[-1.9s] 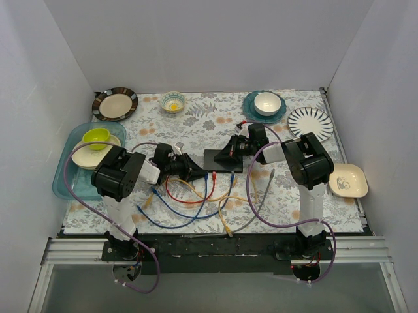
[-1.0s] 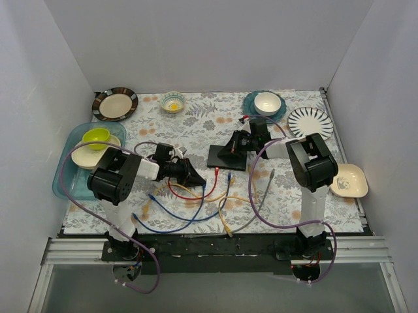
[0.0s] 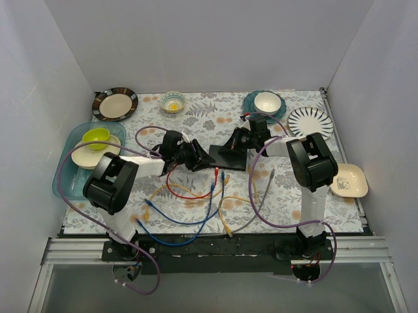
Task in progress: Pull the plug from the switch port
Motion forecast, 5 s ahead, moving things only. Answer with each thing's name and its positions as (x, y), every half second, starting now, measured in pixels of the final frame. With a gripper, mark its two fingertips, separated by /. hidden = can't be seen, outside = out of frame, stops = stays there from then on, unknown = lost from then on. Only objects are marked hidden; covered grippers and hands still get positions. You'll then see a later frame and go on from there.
red ethernet cable: (191, 182) (191, 182) (191, 182) (191, 182) (192, 182) (191, 182) (188, 181) (186, 173) stops
robot's left gripper: (211, 165)/(215, 161) (214, 173)/(218, 169) (216, 171)/(218, 168) (216, 172)/(219, 166) (216, 171)/(217, 169) (215, 172)/(216, 169) (210, 172)/(211, 169) (210, 168)/(213, 163) (210, 168)/(213, 164) (210, 168)/(213, 164) (206, 164)/(210, 161)
robot's right gripper: (220, 151)/(220, 151) (219, 151)/(219, 151) (219, 152)/(219, 152) (219, 152)/(219, 152) (219, 154)/(219, 154) (222, 148)/(222, 148) (231, 142)/(231, 142) (233, 149)/(233, 149) (226, 145)/(226, 145) (216, 156)/(216, 156) (217, 156)/(217, 156)

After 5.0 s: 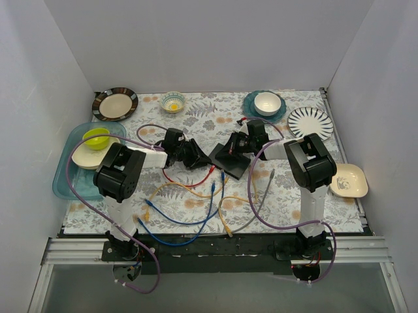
red ethernet cable: (186, 173) (186, 173) (186, 173) (188, 175) (188, 175) (187, 178) (179, 184) (168, 194) stops
yellow ethernet cable: (185, 193) (185, 193) (185, 193) (185, 193) (185, 193) (184, 193) (180, 194) (174, 196) stops
robot's left gripper: (206, 164)/(210, 161) (208, 165)/(212, 162) (211, 169)/(215, 166) (213, 169)/(217, 166) (214, 169)/(215, 167) (212, 172)/(214, 171) (202, 185)/(204, 184) (188, 163)/(195, 159) (206, 161)/(213, 159) (259, 203)/(265, 205) (261, 201)/(265, 202)
robot's right gripper: (217, 156)/(217, 156) (217, 156)/(217, 156) (217, 156)/(217, 156) (217, 156)/(217, 156) (217, 156)/(217, 156) (217, 156)/(217, 156) (219, 155)/(219, 155) (238, 145)/(240, 146) (261, 164)/(262, 164) (274, 155)/(274, 155) (277, 156)/(277, 156)

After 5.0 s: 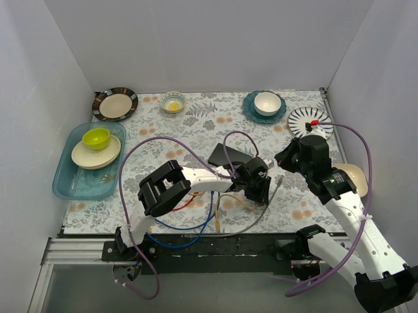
blue ethernet cable: (182, 225) (176, 223) (139, 222) (136, 217) stops
blue ethernet cable: (189, 211) (185, 212) (138, 207) (133, 205) stops
red ethernet cable: (168, 194) (167, 193) (132, 189) stops
yellow ethernet cable: (174, 196) (172, 196) (130, 192) (127, 188) stops
yellow ethernet cable: (237, 203) (216, 197) (154, 185) (143, 186) stops
grey ethernet cable: (243, 218) (243, 218) (243, 218) (243, 218) (243, 218) (243, 218) (243, 218) (234, 212) (169, 168) (153, 189) (153, 189)
robot's left gripper: (262, 202)/(266, 203) (213, 193)/(216, 193) (164, 185)/(166, 183) (169, 144)/(177, 139) (228, 202)/(247, 212) (246, 214)/(260, 228) (249, 220)/(255, 227) (247, 221)/(248, 222) (174, 156)/(176, 155) (147, 180)/(162, 172) (192, 147)/(201, 143)
robot's right gripper: (277, 156)/(277, 156) (274, 165)/(274, 165) (271, 166)/(271, 166) (271, 165)/(271, 165) (271, 155)/(274, 156) (274, 158)/(277, 159) (276, 159)/(279, 160) (279, 160)/(282, 161) (276, 162)/(279, 162) (272, 162)/(275, 163) (259, 173)/(259, 173)

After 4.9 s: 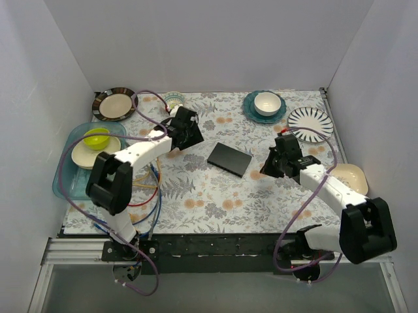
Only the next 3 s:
robot's left gripper: (189, 144)/(199, 140) (204, 148)/(208, 146) (199, 170)/(201, 169) (187, 156)/(190, 153) (207, 170)/(208, 168) (178, 161)/(188, 151) unknown
robot's right gripper: (261, 171)/(261, 171) (247, 172)/(247, 172) (244, 165)/(244, 165) (247, 163)/(247, 163) (248, 158)/(248, 158) (257, 151)/(257, 151) unknown

